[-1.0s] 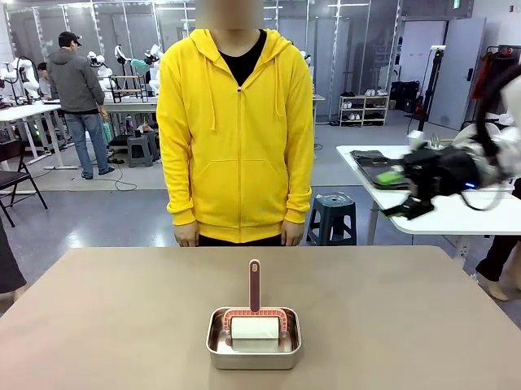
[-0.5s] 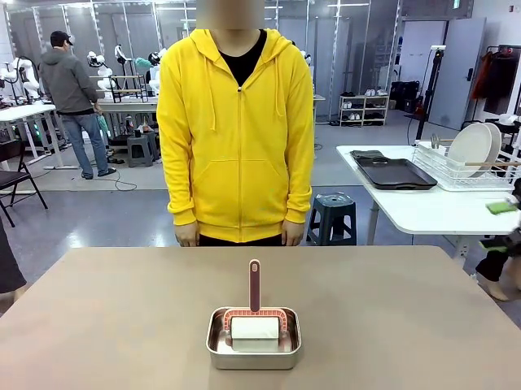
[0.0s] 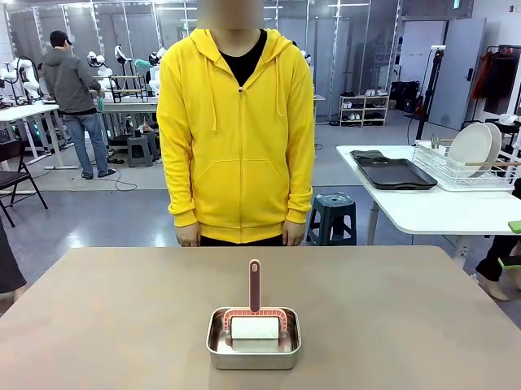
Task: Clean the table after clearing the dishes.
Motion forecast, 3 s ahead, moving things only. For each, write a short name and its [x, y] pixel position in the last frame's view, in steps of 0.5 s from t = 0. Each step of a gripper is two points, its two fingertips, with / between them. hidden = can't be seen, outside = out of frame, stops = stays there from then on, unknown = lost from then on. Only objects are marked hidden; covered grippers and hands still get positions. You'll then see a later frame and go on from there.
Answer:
robot's right gripper: [502, 262]/[511, 229] [502, 262]/[510, 229] [510, 264]/[518, 230] outside outside stops

